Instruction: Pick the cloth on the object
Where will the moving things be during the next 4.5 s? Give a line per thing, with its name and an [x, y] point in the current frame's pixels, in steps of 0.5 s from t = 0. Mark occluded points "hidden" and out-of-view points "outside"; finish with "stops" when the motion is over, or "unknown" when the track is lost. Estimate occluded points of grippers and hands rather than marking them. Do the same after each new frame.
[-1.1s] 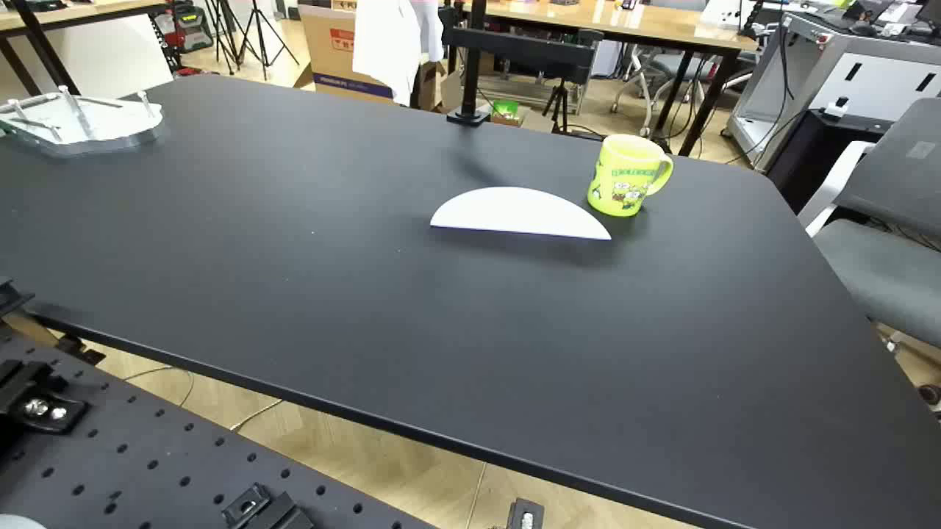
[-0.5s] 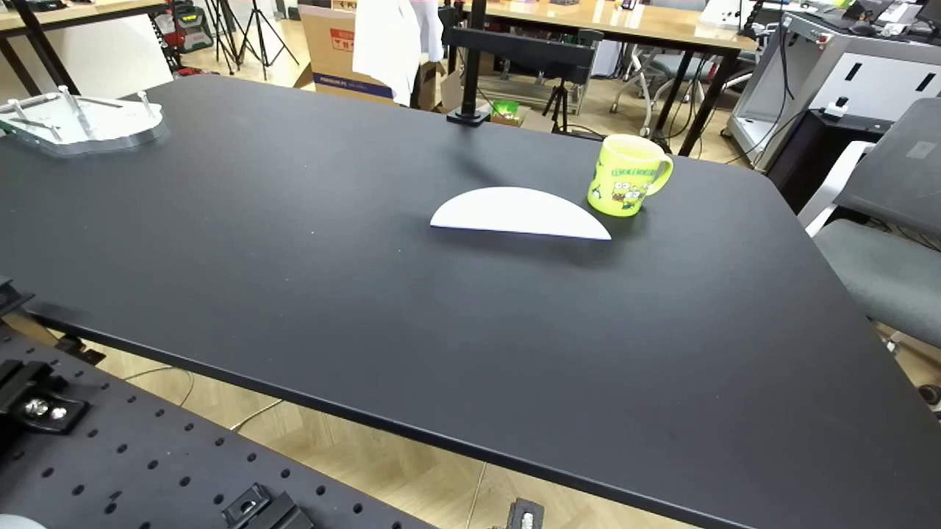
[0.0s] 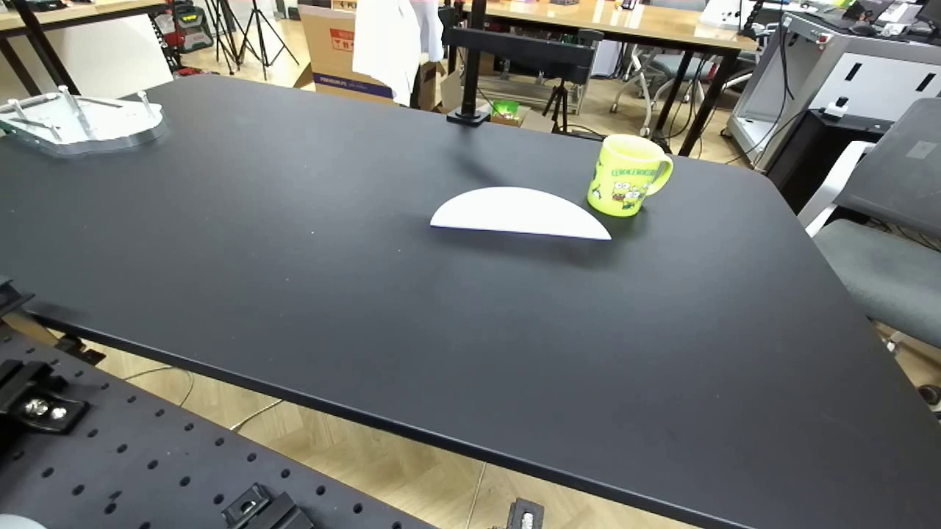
white cloth: [394, 40] [394, 40] [394, 40] [394, 40] [394, 40] [394, 40] [394, 41] [410, 66] [432, 190] [432, 191]

